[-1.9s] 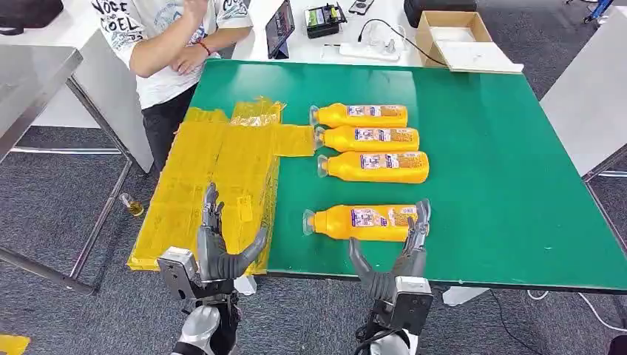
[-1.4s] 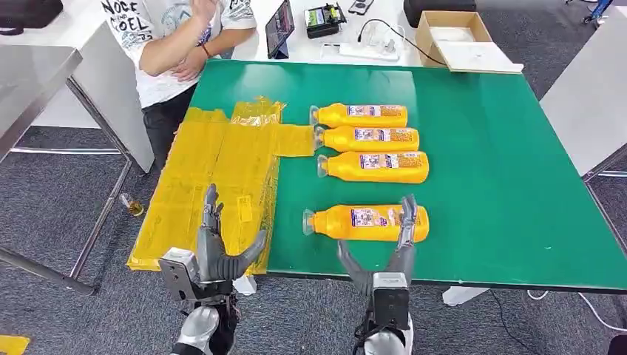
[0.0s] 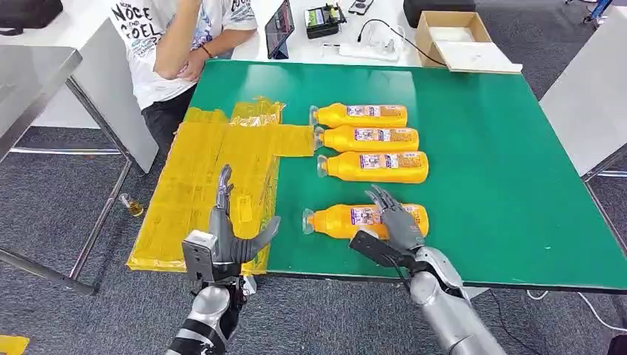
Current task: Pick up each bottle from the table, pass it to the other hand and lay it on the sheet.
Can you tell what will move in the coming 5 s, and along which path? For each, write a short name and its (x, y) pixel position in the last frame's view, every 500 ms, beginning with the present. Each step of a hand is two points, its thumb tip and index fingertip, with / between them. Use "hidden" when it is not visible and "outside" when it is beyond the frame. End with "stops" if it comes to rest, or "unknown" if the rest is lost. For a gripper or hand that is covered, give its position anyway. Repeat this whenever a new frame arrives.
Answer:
orange juice bottle: (368, 223) (372, 219) (376, 216) (381, 213) (375, 214) (367, 216) (351, 214) stops
left robot hand: (277, 218)/(228, 166) (279, 217)/(231, 166) (280, 217)/(233, 167) (285, 216)/(240, 166) (288, 215)/(244, 166) (290, 214)/(247, 166) (292, 216)/(249, 167) (285, 218)/(242, 168) (284, 215)/(241, 167) stops
right robot hand: (357, 238)/(367, 191) (368, 237)/(372, 188) (380, 237)/(377, 184) (429, 232)/(417, 185) (429, 239)/(419, 193) (414, 248)/(409, 200) (394, 248)/(388, 198) (412, 228)/(410, 172) (380, 217)/(380, 162) (327, 218)/(321, 161) (324, 224)/(318, 167)
human hand on the left: outside outside (220, 20)/(230, 28) (220, 20)/(230, 28) (214, 12)/(225, 18) (209, 2)/(220, 5) (213, 2)/(224, 4) (216, 6)/(228, 9) (217, 20)/(228, 25) (217, 34)/(227, 41) (218, 35)/(229, 41)

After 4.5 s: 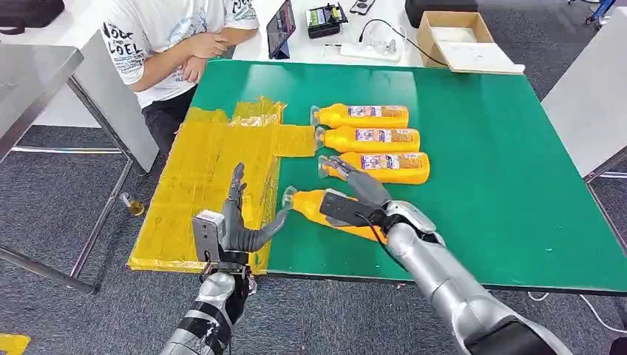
orange juice bottle: (347, 214) (347, 214) (347, 214) (347, 214) (349, 214) (353, 214) (358, 215) (366, 212) (373, 210) (352, 194) (352, 160)
left robot hand: (287, 210)/(242, 164) (283, 212)/(239, 165) (278, 213)/(235, 166) (274, 213)/(231, 167) (274, 213)/(231, 168) (274, 213)/(231, 168) (274, 214)/(230, 169) (273, 216)/(230, 171) (271, 218)/(229, 173) (270, 217)/(226, 174) (268, 216)/(222, 175)
right robot hand: (327, 218)/(321, 161) (324, 224)/(318, 167) (324, 227)/(320, 170) (334, 229)/(330, 174) (346, 236)/(339, 182) (354, 236)/(347, 184) (362, 237)/(355, 186) (374, 233)/(367, 188) (383, 229)/(375, 191) (361, 219)/(364, 179) (349, 197)/(379, 156)

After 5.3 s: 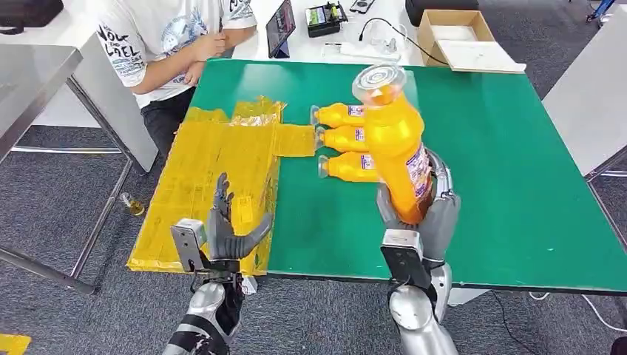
orange juice bottle: (397, 149) (352, 183) (308, 206) (302, 209) (289, 213) (315, 204) (284, 218) (272, 223) (271, 223) (274, 219) (248, 196)
left robot hand: (269, 215)/(224, 174) (282, 217)/(253, 169) (289, 220)/(266, 172) (290, 221)/(268, 172) (297, 230)/(278, 173) (296, 234)/(277, 180) (295, 230)/(276, 178) (290, 224)/(275, 180) (289, 219)/(278, 189) (291, 217)/(278, 186) (269, 191)/(240, 169)
right robot hand: (381, 188)/(426, 151) (345, 217)/(379, 182) (307, 239)/(333, 201) (302, 243)/(327, 204) (295, 250)/(315, 208) (316, 238)/(339, 201) (293, 253)/(310, 212) (281, 257)/(299, 217) (278, 256)/(298, 217) (275, 259)/(302, 207) (292, 249)/(322, 188)

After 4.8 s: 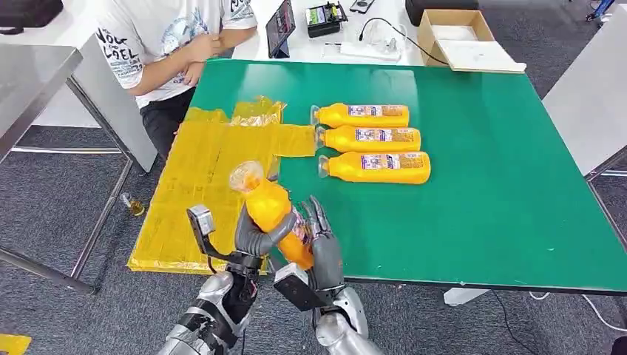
orange juice bottle: (275, 217) (208, 165) (200, 139) (200, 187) (200, 200) (202, 201) (204, 202) (206, 196) (215, 155) (228, 109) (229, 108)
orange juice bottle: (376, 167) (376, 167) (376, 167) (376, 167) (383, 225) stops
left robot hand: (293, 216)/(277, 183) (232, 154)/(183, 148) (223, 147)/(181, 102) (225, 197)/(234, 162) (231, 211)/(236, 177) (241, 207)/(238, 171) (248, 206)/(240, 167) (236, 192)/(216, 158) (194, 171)/(118, 141) (211, 184)/(121, 146) (236, 192)/(160, 148)
right robot hand: (273, 261)/(305, 201) (320, 230)/(348, 170) (357, 225)/(382, 156) (366, 216)/(399, 145) (367, 217)/(401, 143) (359, 220)/(393, 145) (349, 228)/(381, 151) (337, 233)/(368, 159) (328, 230)/(360, 178) (371, 233)/(396, 178) (397, 244)/(407, 188)
human hand on the left: (211, 34)/(222, 38) (210, 34)/(221, 38) (216, 24)/(227, 28) (345, 164)/(338, 182) (346, 222)/(330, 239) (336, 132)/(334, 148) (238, 153)/(226, 170) (182, 171)/(166, 191) (189, 136)/(180, 152) (198, 92)/(189, 106) (191, 74)/(189, 84)
human hand on the right: (190, 67)/(182, 80) (190, 67)/(182, 80) (189, 61)/(182, 76) (192, 56)/(183, 71) outside (193, 59)/(186, 74) (185, 56)/(179, 73) (180, 55)/(176, 72) stops

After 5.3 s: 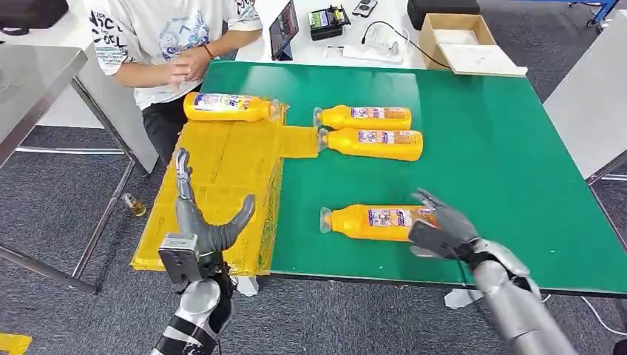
orange juice bottle: (385, 224) (385, 224) (385, 224) (317, 218) (309, 216) (300, 214) (296, 214) stops
left robot hand: (251, 196)/(183, 149) (268, 197)/(210, 148) (276, 198)/(218, 147) (291, 201)/(237, 148) (291, 201)/(238, 147) (292, 201)/(240, 146) (292, 202)/(241, 145) (291, 202)/(241, 144) (291, 203)/(242, 143) (290, 205)/(241, 147) (289, 206)/(240, 151)
right robot hand: (412, 250)/(413, 194) (487, 261)/(483, 208) (465, 229)/(465, 176) (376, 231)/(371, 177) (369, 218)/(366, 159) (362, 204)/(361, 142) (341, 201)/(341, 139) (312, 205)/(311, 145) (290, 210)/(288, 152) (294, 217)/(294, 161) (297, 224)/(299, 170)
human hand on the left: (187, 63)/(189, 72) (176, 0)/(186, 0) (180, 0)/(189, 0) (187, 0)/(200, 0) (184, 1)/(199, 0) (181, 2)/(197, 0) (180, 5)/(198, 3) (182, 9)/(200, 8) (183, 13)/(202, 12) stops

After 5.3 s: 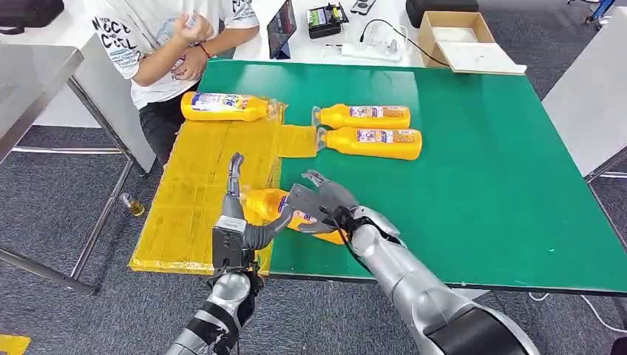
orange juice bottle: (295, 214) (295, 214) (295, 214) (294, 214) (293, 210) (293, 188) (379, 138) (324, 183) (312, 193) (300, 202) (290, 210)
left robot hand: (289, 207)/(239, 154) (291, 211)/(243, 158) (294, 215)/(246, 161) (295, 225)/(249, 172) (293, 228)/(248, 175) (293, 219)/(246, 169) (271, 211)/(218, 168) (284, 215)/(253, 165) (280, 217)/(252, 167) (276, 218)/(251, 168) (272, 220)/(251, 170)
right robot hand: (300, 228)/(303, 176) (306, 233)/(304, 182) (311, 236)/(307, 186) (318, 245)/(315, 196) (316, 242)/(319, 198) (312, 231)/(322, 188) (365, 192)/(412, 153) (316, 233)/(360, 195) (306, 243)/(346, 203) (295, 252)/(332, 211) (287, 260)/(320, 218)

